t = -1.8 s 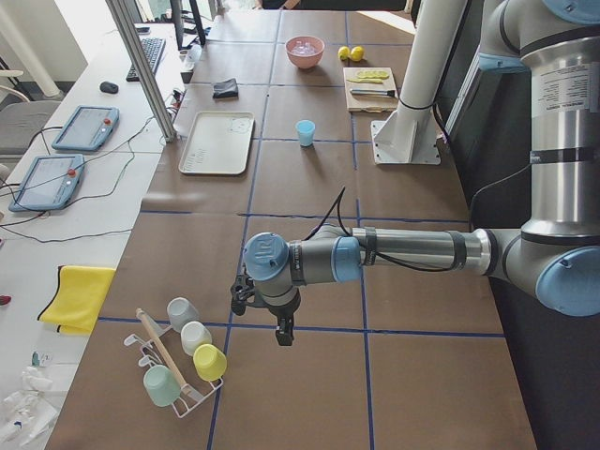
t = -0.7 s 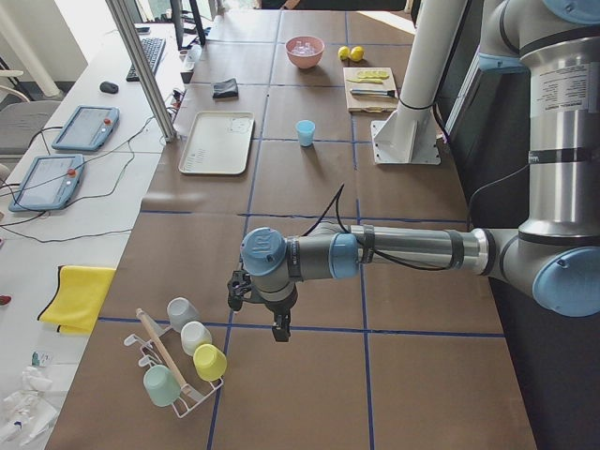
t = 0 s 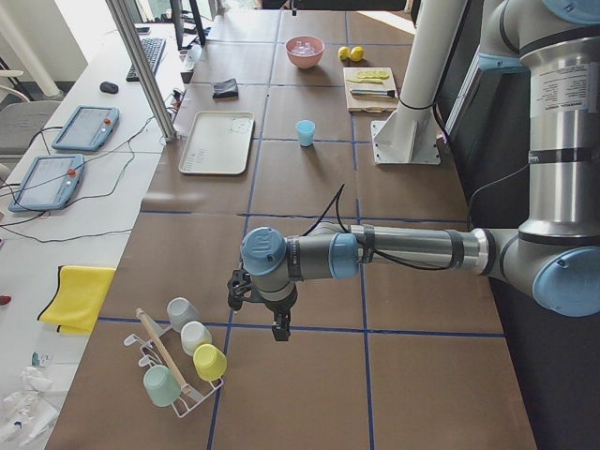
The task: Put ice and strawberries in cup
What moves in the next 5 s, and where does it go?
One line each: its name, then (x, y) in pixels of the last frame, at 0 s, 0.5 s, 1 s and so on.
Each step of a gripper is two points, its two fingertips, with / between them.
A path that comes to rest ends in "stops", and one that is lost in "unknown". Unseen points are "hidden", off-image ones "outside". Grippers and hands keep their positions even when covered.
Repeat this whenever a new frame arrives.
clear ice cube: (300, 47) (300, 47) (300, 47) (300, 47) (300, 47) (300, 47) (300, 47) (300, 45) (301, 41) (300, 38) (294, 31)
robot's right gripper: (293, 14)/(290, 8) (294, 28)/(291, 23) (294, 37)/(292, 32) (295, 41)/(293, 36) (297, 42)/(294, 37) (297, 44)/(295, 39) (299, 46)/(297, 41) (300, 47)/(298, 42) (299, 46)/(298, 43) (299, 37)/(298, 35) (295, 28)/(293, 26)

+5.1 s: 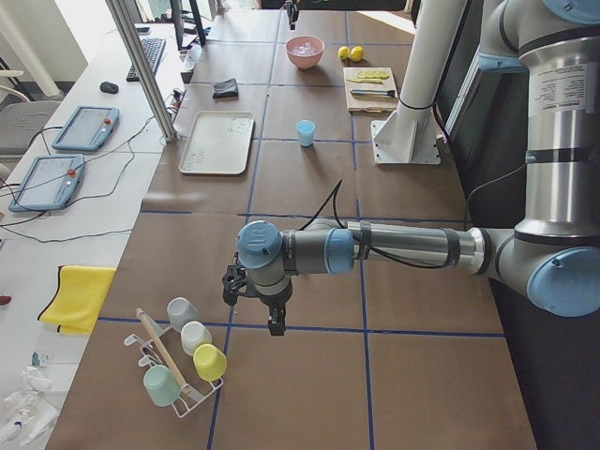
clear ice cube: (292, 29) (293, 59) (297, 79) (301, 98) (305, 117) hidden hidden hidden hidden hidden hidden
robot's right gripper: (291, 29)/(290, 27) (291, 57)/(291, 56) (298, 95)/(298, 93) (301, 112)/(300, 109) (304, 119)/(303, 116) (305, 122)/(304, 119) (304, 123)/(302, 114) (298, 98)/(296, 87) (292, 63)/(288, 52) (293, 48)/(287, 38) (300, 42)/(292, 33)

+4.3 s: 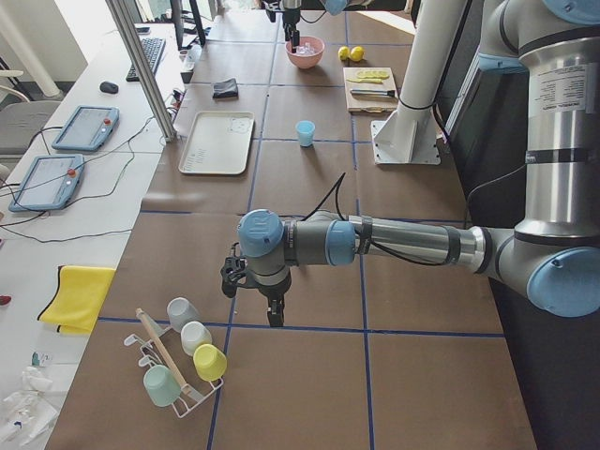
robot's right gripper: (292, 52)/(286, 41) (297, 44)/(290, 35) (301, 41)/(294, 32) (301, 44)/(295, 36) (301, 47)/(295, 39) (300, 49)/(295, 42) (302, 51)/(297, 44) stops

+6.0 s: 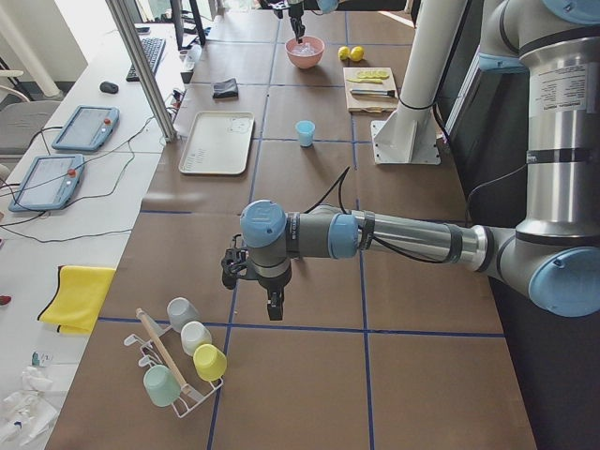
clear ice cube: (300, 43) (299, 44) (299, 64) (299, 86) (300, 109) hidden hidden hidden hidden hidden hidden
robot's right gripper: (299, 42)/(298, 40) (297, 40)/(295, 39) (300, 65)/(299, 64) (302, 92)/(301, 90) (298, 115)/(297, 113) (301, 119)/(300, 117) (302, 121)/(301, 113) (300, 98)/(298, 89) (297, 66)/(293, 56) (302, 52)/(296, 42) (307, 47)/(301, 37)

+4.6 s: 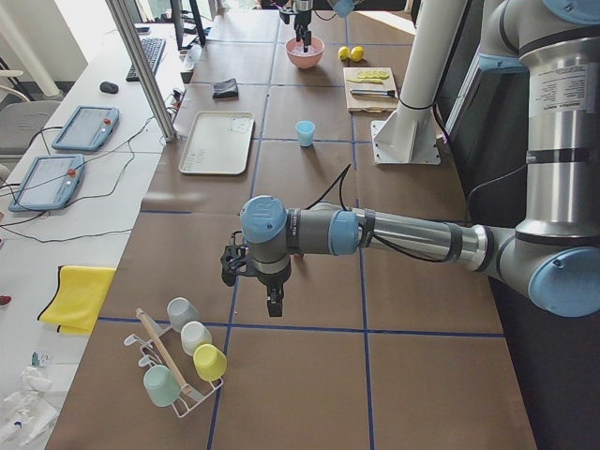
clear ice cube: (308, 49) (308, 49) (308, 49) (308, 49) (308, 49) (308, 49) (308, 49) (308, 49) (303, 44) (298, 40) (297, 54)
robot's left gripper: (279, 311)/(280, 278) (279, 311)/(280, 277) (278, 309)/(279, 276) (278, 307)/(279, 274) (277, 304)/(279, 271) stops
robot's right gripper: (304, 51)/(297, 41) (307, 46)/(301, 37) (308, 46)/(302, 36) (307, 48)/(302, 38) (308, 48)/(304, 39) (307, 48)/(304, 41) (307, 48)/(304, 43) (308, 47)/(306, 44) (307, 44)/(305, 41) (300, 38)/(299, 36) (290, 46)/(289, 45)

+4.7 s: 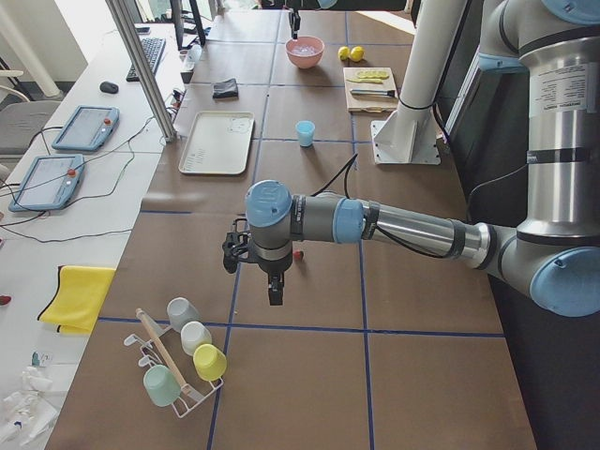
clear ice cube: (295, 38) (298, 66) (301, 94) hidden hidden hidden hidden hidden hidden hidden hidden
robot's left gripper: (279, 300)/(280, 267) (280, 303)/(281, 270) (281, 301)/(281, 268) (281, 301)/(282, 268) (281, 301)/(281, 268) (283, 295)/(283, 263) (288, 274)/(288, 246) (295, 264)/(295, 240) (300, 263)/(300, 241) stops
robot's right gripper: (295, 38)/(293, 37) (291, 59)/(291, 58) (300, 91)/(299, 89) (301, 116)/(301, 113) (304, 122)/(303, 118) (304, 118)/(302, 109) (297, 93)/(297, 84) (292, 70)/(290, 62) (291, 56)/(287, 48) (290, 42)/(285, 35) (290, 34)/(284, 26)

